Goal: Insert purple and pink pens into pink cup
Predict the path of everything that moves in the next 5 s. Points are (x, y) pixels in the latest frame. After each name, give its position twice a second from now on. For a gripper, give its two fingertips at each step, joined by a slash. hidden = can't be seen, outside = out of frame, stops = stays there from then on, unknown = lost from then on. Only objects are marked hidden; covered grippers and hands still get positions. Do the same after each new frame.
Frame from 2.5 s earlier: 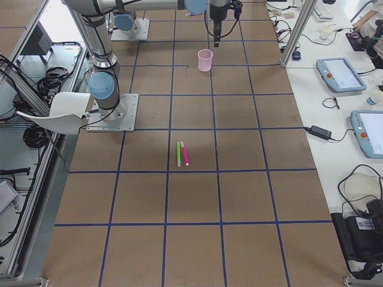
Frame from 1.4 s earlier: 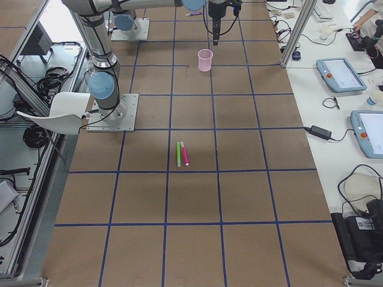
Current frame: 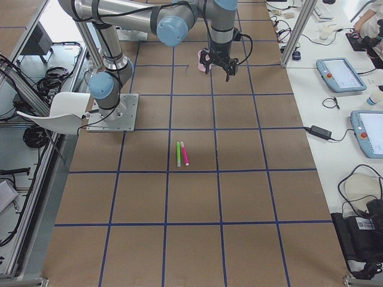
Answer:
pink pen: (184, 153) (184, 153) (184, 153) (184, 153) (184, 153) (184, 153) (184, 153) (186, 153) (190, 151) (197, 148) (207, 122)
purple pen: hidden hidden hidden (194, 14) (194, 14) (194, 14) (194, 14) (194, 13) (198, 9) (208, 2) (210, 1)
left gripper: (207, 74)/(227, 81) (201, 102)/(221, 106) (194, 130)/(214, 130) (188, 152)/(207, 150) (181, 158)/(198, 155) (181, 159)/(196, 157) (181, 160)/(194, 157) (184, 160)/(192, 158) (191, 158)/(195, 158) (199, 155)/(202, 154) (207, 127)/(210, 126)
right gripper: outside outside outside (204, 3)/(204, 6) (205, 9)/(205, 13) (203, 10)/(204, 14) (201, 11)/(202, 14) (201, 11)/(201, 13) (205, 7)/(205, 9) (215, 0)/(215, 1) outside

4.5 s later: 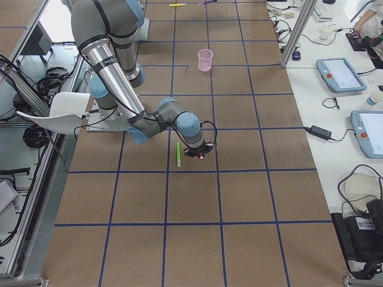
pink pen: (197, 148) (207, 122) (208, 97) (207, 73) (207, 53) (206, 55) (206, 57) (205, 59) stops
purple pen: (208, 2) (210, 1) (212, 1) (213, 1) (215, 1) (215, 0) (216, 2) (218, 4) (219, 10) (219, 22) (218, 33)
left gripper: (199, 155)/(202, 154) (207, 126)/(210, 125) (207, 101)/(211, 100) (207, 76)/(210, 75) (206, 55)/(210, 54) (206, 53)/(210, 52) (207, 51)/(215, 48) (209, 50)/(221, 44) (210, 46)/(226, 41) (212, 41)/(227, 41) (214, 35)/(228, 41)
right gripper: (215, 0)/(215, 1) outside outside outside outside outside outside outside (226, 5)/(227, 7) (225, 16)/(226, 18) (224, 27)/(225, 29)

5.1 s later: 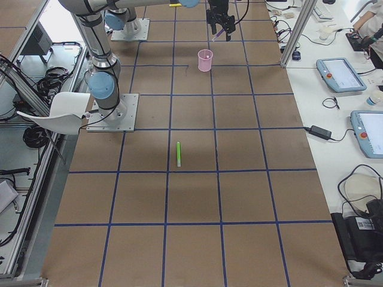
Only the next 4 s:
purple pen: (218, 35) (214, 43) (211, 48) (208, 51) (207, 54) stops
left gripper: (214, 34)/(229, 41) (212, 25)/(221, 31) (211, 30)/(218, 36) (210, 37)/(215, 43) (210, 41)/(214, 46) stops
right gripper: (224, 28)/(225, 30) (221, 36)/(221, 38) (218, 40)/(218, 42) (215, 44)/(216, 46) (215, 44)/(216, 47) (219, 39)/(220, 43) (223, 30)/(224, 34) (227, 18)/(228, 21) (230, 10)/(231, 13)

